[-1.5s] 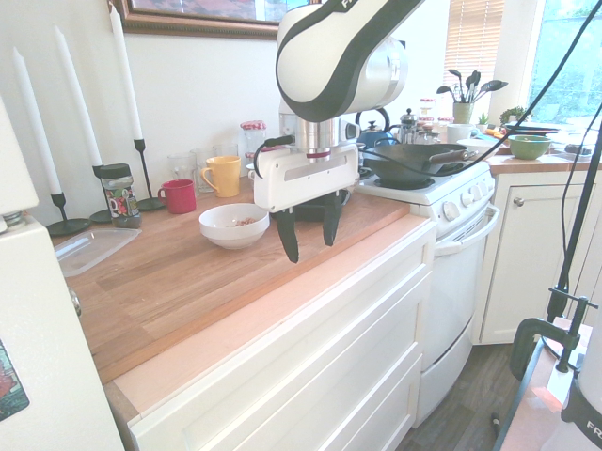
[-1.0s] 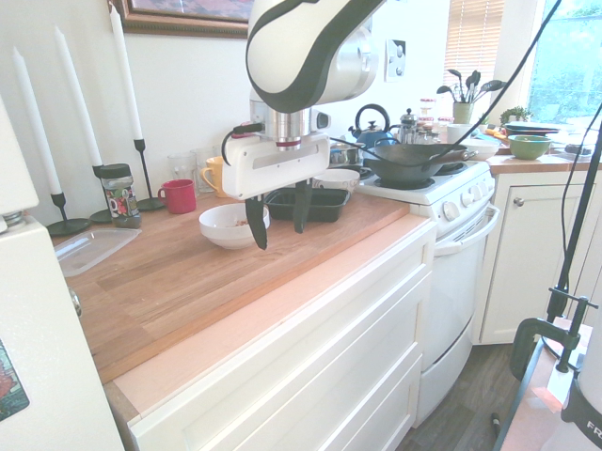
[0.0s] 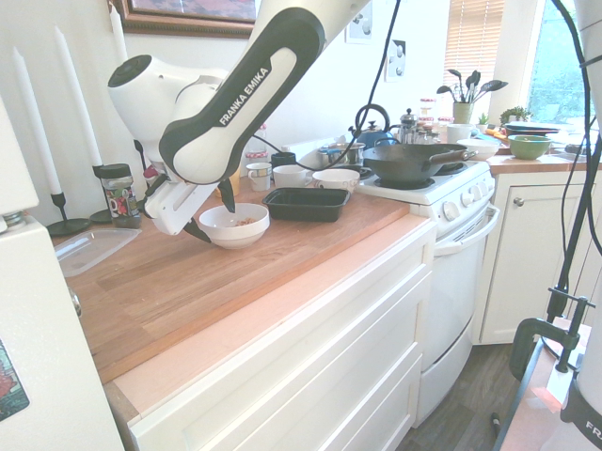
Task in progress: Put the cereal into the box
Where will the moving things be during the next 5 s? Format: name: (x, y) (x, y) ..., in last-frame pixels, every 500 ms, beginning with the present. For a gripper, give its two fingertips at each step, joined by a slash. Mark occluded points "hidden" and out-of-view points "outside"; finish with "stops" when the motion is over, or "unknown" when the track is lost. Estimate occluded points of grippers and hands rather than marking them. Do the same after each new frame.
white bowl: (234, 225) (237, 225) (240, 224) (242, 223) (246, 221) (250, 215) (257, 194) (263, 173) stops
cereal: (244, 223) (246, 222) (249, 220) (251, 219) (255, 218) (257, 216) hidden hidden hidden hidden hidden
robot gripper with black fingers: (210, 241)/(232, 212) (214, 243)/(236, 215) (219, 245)/(239, 217) (222, 244)/(237, 222) (228, 242)/(233, 224) (229, 234)/(231, 217) (231, 207)/(236, 190) (232, 179)/(241, 163) (239, 169)/(251, 154) (242, 163)/(257, 151) (243, 161)/(261, 151)

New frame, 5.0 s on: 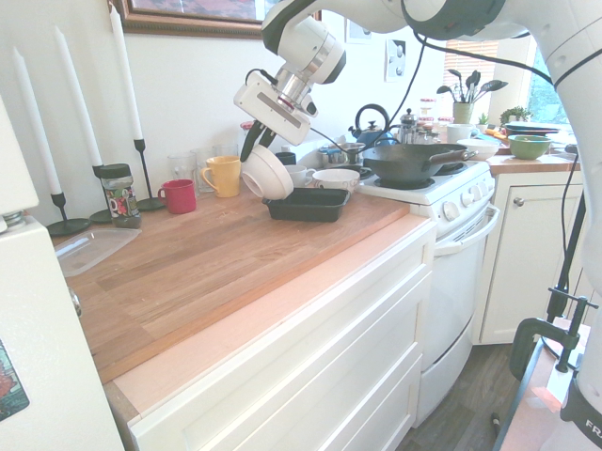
white bowl: (266, 173) (271, 172) (276, 172) (281, 171) (284, 171) (288, 171) (288, 168) (266, 164) (221, 164) (222, 188) (224, 194)
robot gripper with black fingers: (243, 161)/(261, 151) (251, 156)/(269, 150) (258, 152)/(277, 148) (266, 148)/(286, 147) (271, 146)/(292, 147) (278, 144)/(297, 148) (280, 140)/(300, 145) (254, 141)/(274, 142) (195, 153)/(214, 144) (192, 192)/(204, 175) (198, 210)/(204, 191)

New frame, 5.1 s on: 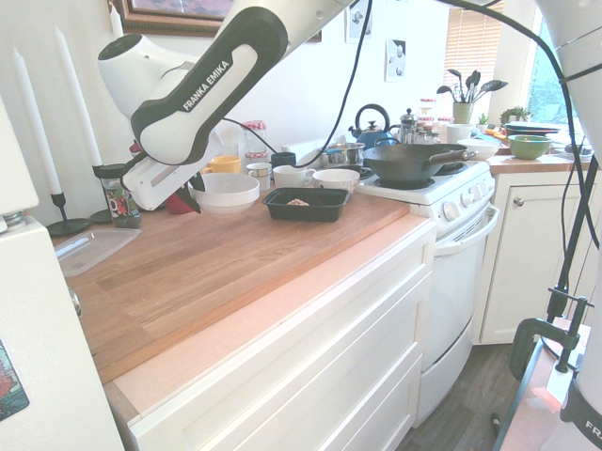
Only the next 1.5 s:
white bowl: (224, 194) (223, 206) (222, 219) (221, 231)
robot gripper with black fingers: (199, 212)/(203, 193) (199, 225)/(203, 206) (199, 239)/(204, 220) (199, 252)/(204, 233)

